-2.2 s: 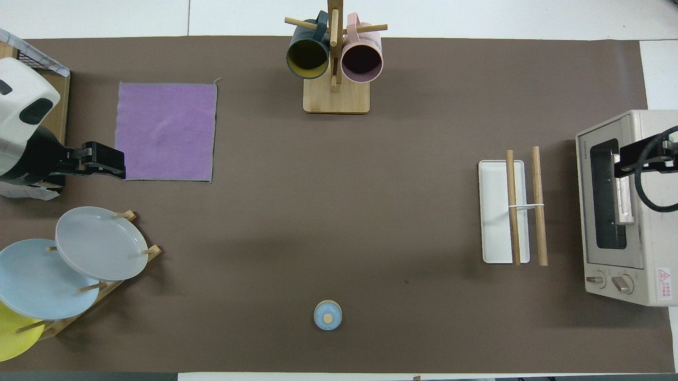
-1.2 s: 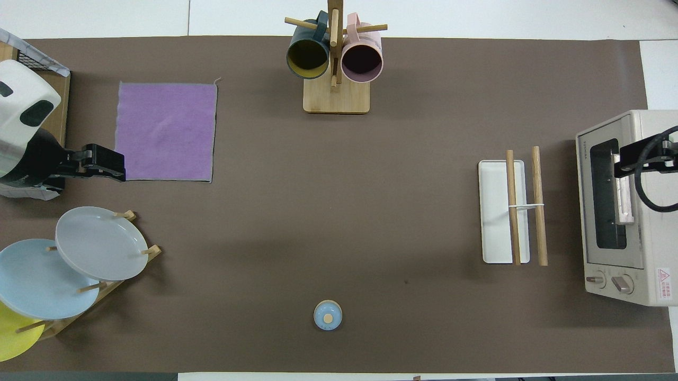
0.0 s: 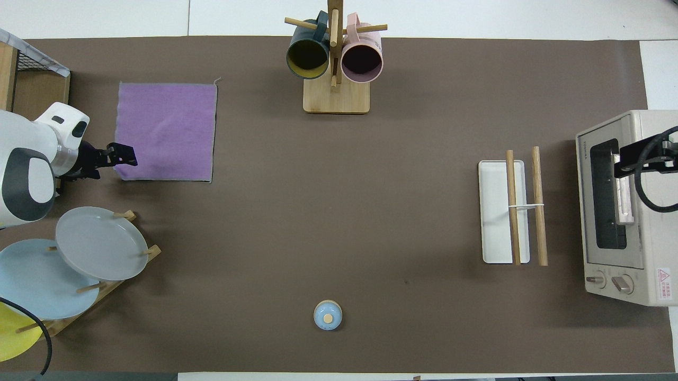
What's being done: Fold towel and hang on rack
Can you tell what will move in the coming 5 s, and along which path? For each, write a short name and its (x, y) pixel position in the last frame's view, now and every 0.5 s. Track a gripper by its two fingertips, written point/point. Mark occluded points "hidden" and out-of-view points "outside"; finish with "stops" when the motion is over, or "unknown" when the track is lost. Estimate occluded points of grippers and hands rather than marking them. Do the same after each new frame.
purple and grey towel: (166, 131) (166, 131) (166, 131) (166, 131) (166, 131) (185, 132) (202, 137) stops
robot's left gripper: (130, 160)/(97, 174) (128, 160)/(101, 172) (124, 162)/(107, 170) (116, 166)/(116, 166) (117, 163)/(116, 163) (156, 139)/(155, 139) (220, 171)/(220, 171) (231, 176)/(209, 171) (201, 153)/(163, 151) (201, 161)/(170, 159) (201, 163)/(174, 161)

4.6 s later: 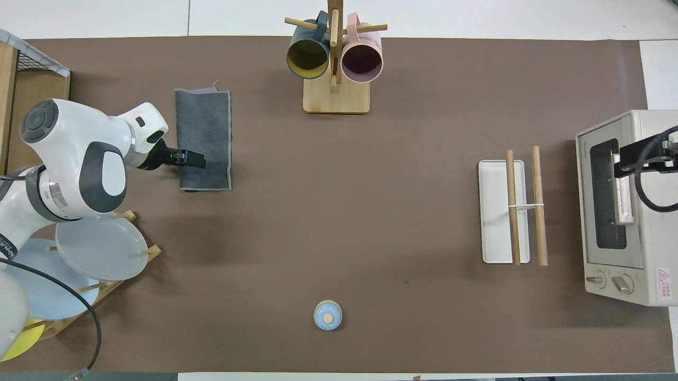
purple and grey towel: (203, 140) (203, 140) (203, 140) (203, 140) (203, 138) (204, 141) (221, 158) (262, 169) (313, 177) (356, 198) (352, 200)
robot's left gripper: (202, 162)/(171, 160) (201, 163)/(174, 161) (199, 162)/(178, 161) (193, 161)/(186, 160) (190, 156)/(189, 156) (183, 143)/(183, 144) (207, 146)/(206, 147) (257, 153)/(256, 154) (321, 158)/(322, 159) (359, 186)/(360, 187) (357, 185)/(357, 186)
robot's right gripper: outside/(623, 172) outside/(623, 172) outside/(623, 172) outside/(623, 172) outside/(619, 178) (656, 199)/(600, 185) (597, 207)/(561, 168) (542, 193)/(531, 133) (435, 196)/(433, 138) (395, 201)/(392, 145) (375, 208)/(367, 157)

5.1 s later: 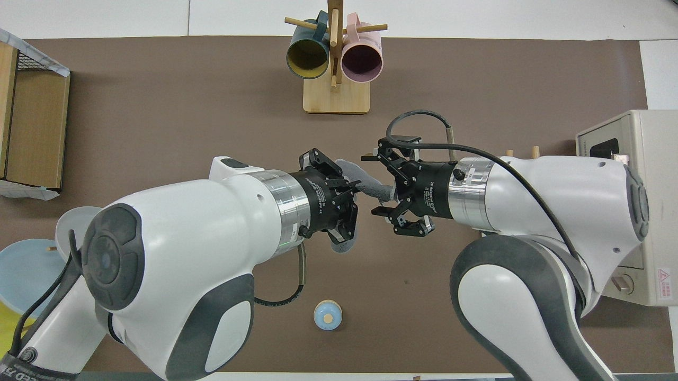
purple and grey towel: (351, 199) (352, 198) (357, 198) (374, 199) (411, 204) (514, 214) (529, 213) (529, 214) (517, 217) stops
robot's left gripper: (357, 185)/(357, 186) (357, 185)/(357, 186) (356, 184)/(358, 187) (326, 150)/(341, 198) (240, 114)/(242, 168) (168, 119)/(145, 162) (117, 141)/(64, 161) (104, 160)/(43, 166) (95, 179)/(31, 182) (106, 169)/(45, 171) (106, 166)/(45, 168)
robot's right gripper: (376, 209)/(366, 160) (368, 192)/(364, 178) (366, 185)/(366, 184) (400, 195)/(399, 194) (467, 210)/(466, 209) (544, 202)/(543, 202) (570, 200)/(569, 200) (581, 205)/(580, 205) (600, 205)/(565, 205) (625, 203)/(573, 202) outside/(638, 195)

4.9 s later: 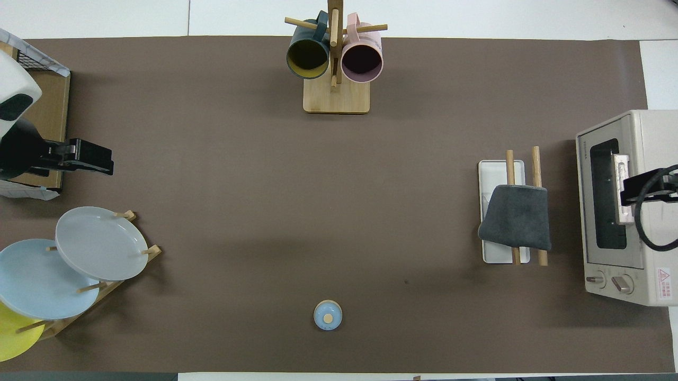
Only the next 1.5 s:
robot's left gripper: (107, 167)/(46, 168) (103, 165)/(41, 167) (96, 167)/(33, 169) (97, 172)/(34, 174)
robot's right gripper: outside/(636, 198) outside/(630, 188) outside/(623, 186) outside/(620, 184)

